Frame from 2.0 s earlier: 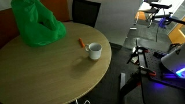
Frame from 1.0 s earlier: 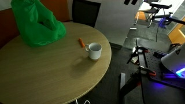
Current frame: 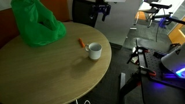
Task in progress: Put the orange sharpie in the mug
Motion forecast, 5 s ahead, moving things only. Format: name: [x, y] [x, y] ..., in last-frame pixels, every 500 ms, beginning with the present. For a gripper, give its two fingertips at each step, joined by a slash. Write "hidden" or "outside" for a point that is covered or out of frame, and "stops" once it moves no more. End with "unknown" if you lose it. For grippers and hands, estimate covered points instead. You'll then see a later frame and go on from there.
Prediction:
orange sharpie: [82, 43] [82, 43] [82, 43] [82, 43] [82, 43] [82, 43] [82, 39] [83, 34] [83, 29] hidden hidden
gripper: [103, 21]/[92, 22] [102, 21]/[92, 22] [100, 24]/[90, 26] [92, 33]/[83, 35] [87, 38]/[77, 39] [84, 40]/[77, 41] [82, 41]/[80, 41] [82, 34]/[80, 34] [84, 25]/[82, 25] [87, 23]/[85, 23] [85, 20]/[83, 20]

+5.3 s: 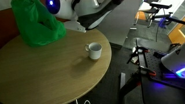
orange sharpie: hidden hidden [99, 23] [102, 28] [103, 32] [100, 37] [97, 44] [96, 47] stops
gripper: [86, 16]/[83, 16] [96, 16]/[94, 16] [100, 16]/[98, 16] [104, 23]/[102, 22] [106, 28]/[104, 27] [103, 34]/[101, 33] [101, 38]/[98, 36] [100, 40]/[92, 34] [92, 36]/[84, 31] [90, 30]/[80, 27] [95, 27]/[83, 24]

